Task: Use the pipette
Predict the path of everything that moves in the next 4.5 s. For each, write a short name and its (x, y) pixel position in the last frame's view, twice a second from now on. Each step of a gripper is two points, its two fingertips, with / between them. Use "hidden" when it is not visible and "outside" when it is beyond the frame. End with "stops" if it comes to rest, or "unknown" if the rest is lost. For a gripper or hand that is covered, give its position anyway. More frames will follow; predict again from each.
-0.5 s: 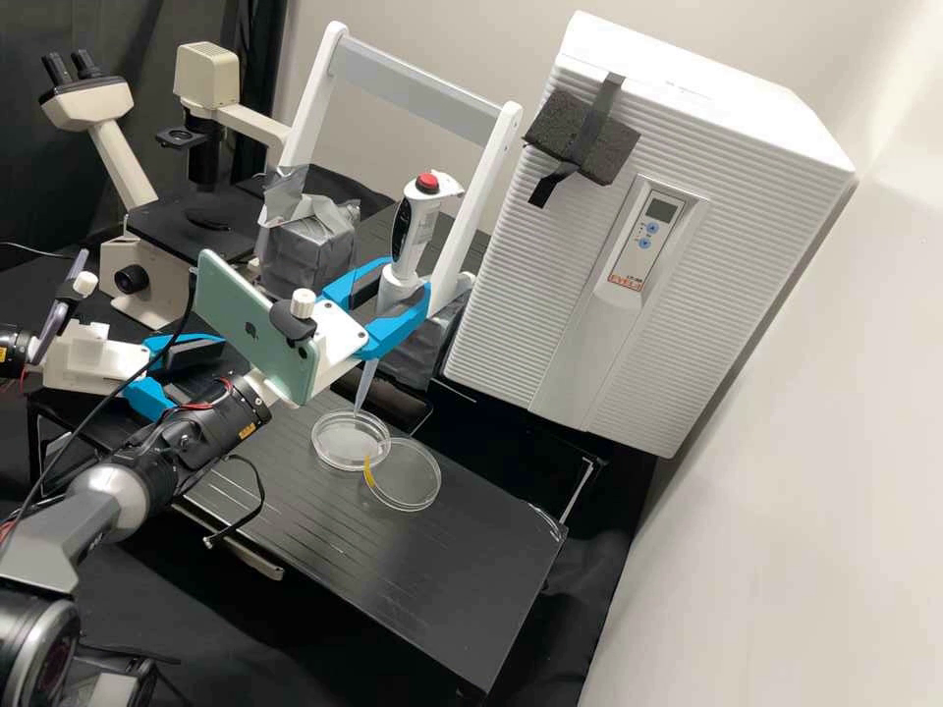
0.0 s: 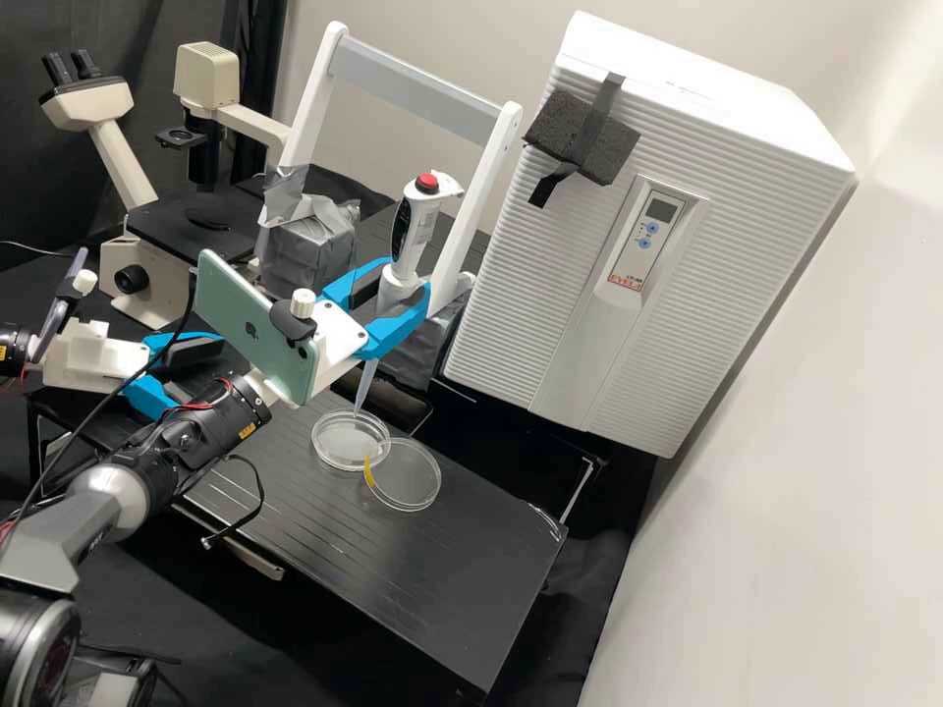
white pipette with red button: (402, 274) (379, 204) (356, 134) (341, 84) (360, 103) (378, 123) (385, 136) (384, 145) stops
robot's left gripper: (190, 415)/(204, 339) (188, 314)/(173, 250) (188, 283)/(155, 219) (183, 264)/(144, 200) (183, 262)/(143, 198) (185, 268)/(147, 203) (185, 269)/(147, 204) (185, 269)/(147, 204) (186, 272)/(149, 207) (181, 281)/(144, 214)
robot's right gripper: (421, 292)/(389, 264) (424, 257)/(391, 228) (347, 144)/(308, 131) (376, 122)/(339, 109) (405, 150)/(372, 134) (407, 147)/(373, 132) (410, 155)/(377, 139) (414, 169)/(366, 146) (435, 188)/(327, 134) (421, 210)/(307, 147)

